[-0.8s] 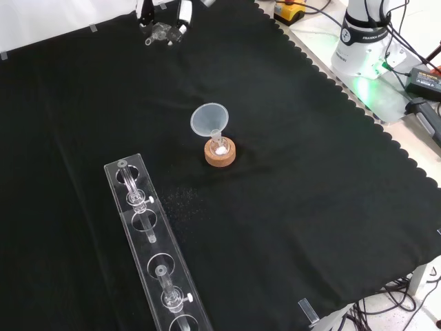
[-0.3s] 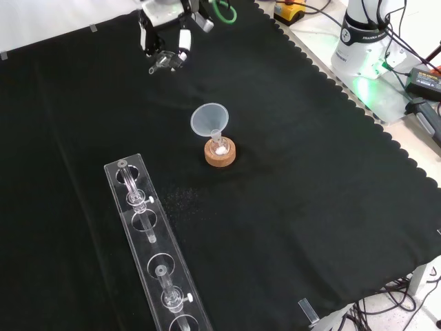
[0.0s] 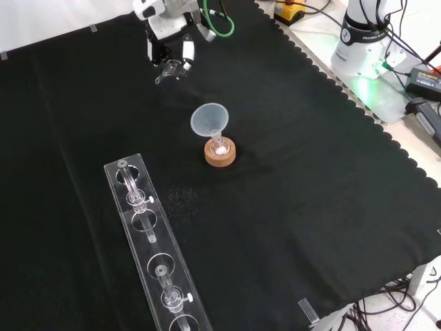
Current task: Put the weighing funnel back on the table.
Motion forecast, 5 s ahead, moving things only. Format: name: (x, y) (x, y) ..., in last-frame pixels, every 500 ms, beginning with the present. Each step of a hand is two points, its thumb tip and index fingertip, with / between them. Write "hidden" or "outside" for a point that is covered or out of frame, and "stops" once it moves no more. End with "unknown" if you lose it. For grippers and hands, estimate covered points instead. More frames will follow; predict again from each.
small glass weighing funnel: (168, 70) (178, 83) (179, 83) (180, 80) (176, 70) (175, 81) (175, 83) stops
white five-fingered robot hand: (178, 76)/(158, 66) (187, 90)/(168, 80) (188, 90)/(170, 80) (188, 87)/(171, 77) (184, 78)/(167, 67) (182, 89)/(165, 77) (182, 91)/(165, 80) (185, 93)/(151, 79) (184, 92)/(135, 73) (189, 71)/(131, 58) (192, 50)/(122, 45)

